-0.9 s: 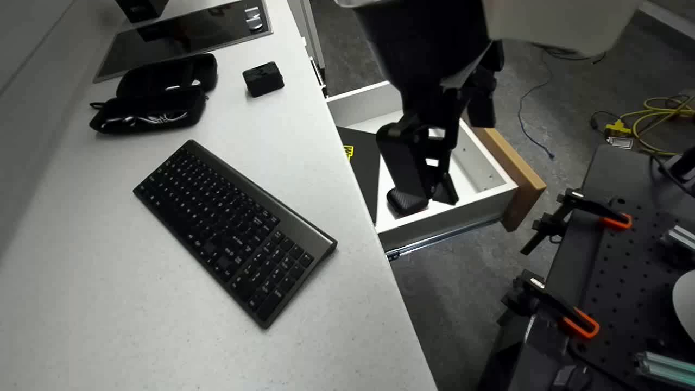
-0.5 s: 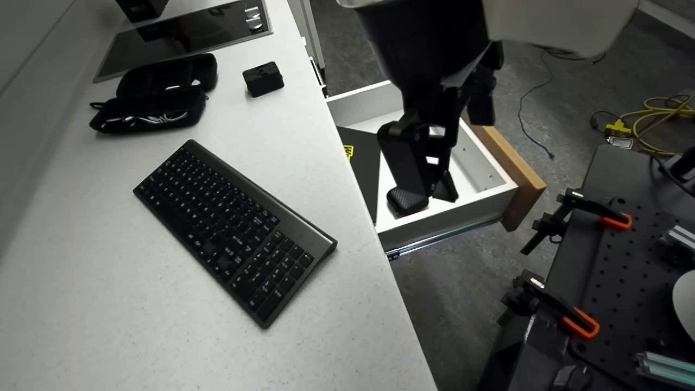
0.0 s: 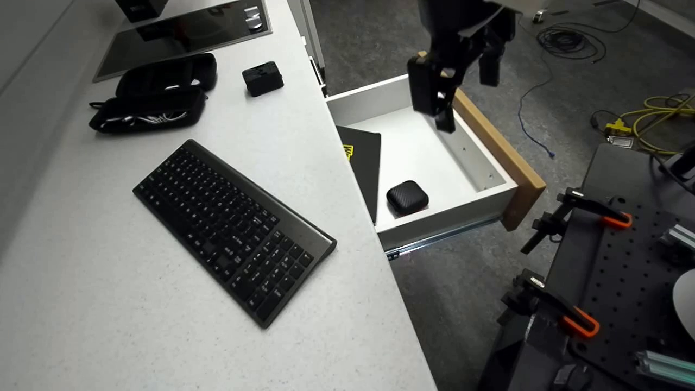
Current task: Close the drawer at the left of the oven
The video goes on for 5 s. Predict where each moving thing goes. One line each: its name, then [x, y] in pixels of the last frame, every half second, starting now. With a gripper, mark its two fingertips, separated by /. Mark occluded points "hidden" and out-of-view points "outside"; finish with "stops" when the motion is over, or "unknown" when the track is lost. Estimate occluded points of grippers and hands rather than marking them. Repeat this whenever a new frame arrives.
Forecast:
white drawer with wooden front: [426, 156] [426, 156] [426, 156] [426, 156] [426, 156] [424, 157] [391, 165] [364, 173] [364, 173] [353, 176] hidden
black two-finger gripper: [446, 130]/[490, 85] [488, 86]/[537, 62] [491, 88]/[540, 68] [489, 82]/[536, 65] [488, 88]/[532, 76] [456, 105]/[497, 107] [428, 117]/[466, 116] [410, 126]/[447, 119] [405, 129]/[443, 123] [387, 133]/[425, 131] [366, 138]/[404, 140]

